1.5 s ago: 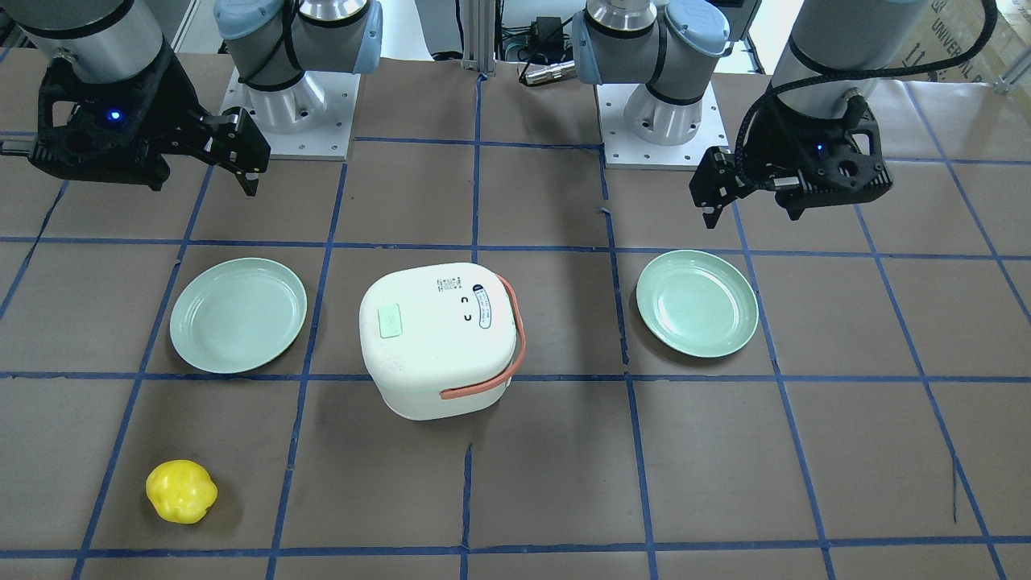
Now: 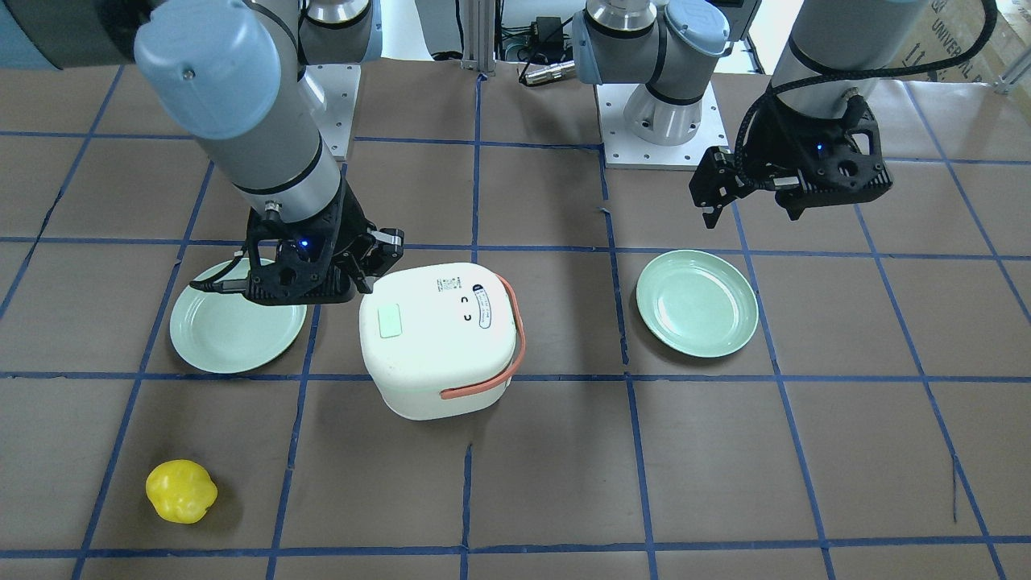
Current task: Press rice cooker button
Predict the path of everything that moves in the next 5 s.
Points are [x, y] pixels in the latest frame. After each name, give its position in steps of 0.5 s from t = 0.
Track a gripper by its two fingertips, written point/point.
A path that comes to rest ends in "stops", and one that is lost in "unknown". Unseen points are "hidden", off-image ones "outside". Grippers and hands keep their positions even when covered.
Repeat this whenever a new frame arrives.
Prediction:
white rice cooker lid: [438, 324] [438, 324] [438, 324] [438, 324] [438, 324] [438, 324] [438, 324] [444, 316] [451, 304] [459, 293] [475, 286]
robot's right gripper: [366, 286]/[363, 286] [370, 298]/[369, 298] [376, 312]/[375, 312] [380, 319]/[378, 319] [382, 330]/[378, 330] [383, 331]/[379, 331] [383, 332]/[380, 332] [383, 331]/[380, 331] [384, 329]/[380, 329] [389, 283]/[366, 283] [308, 223]/[212, 227]

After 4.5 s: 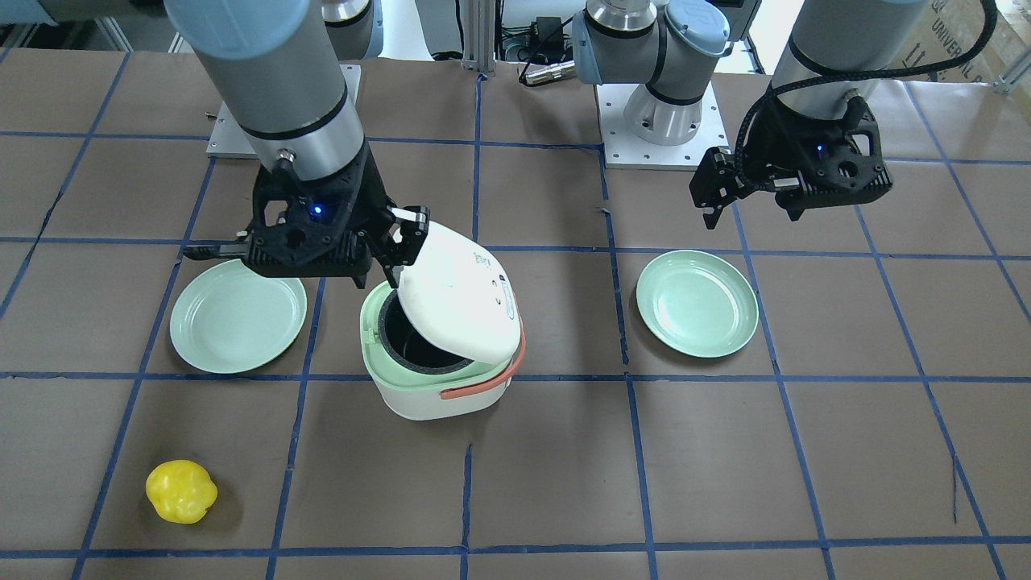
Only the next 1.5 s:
white rice cooker lid: [459, 293] [475, 286] [491, 278] [503, 272]
robot's right gripper: [389, 283]/[366, 283] [308, 223]/[212, 227] [257, 197]/[166, 198] [263, 194]/[175, 196]

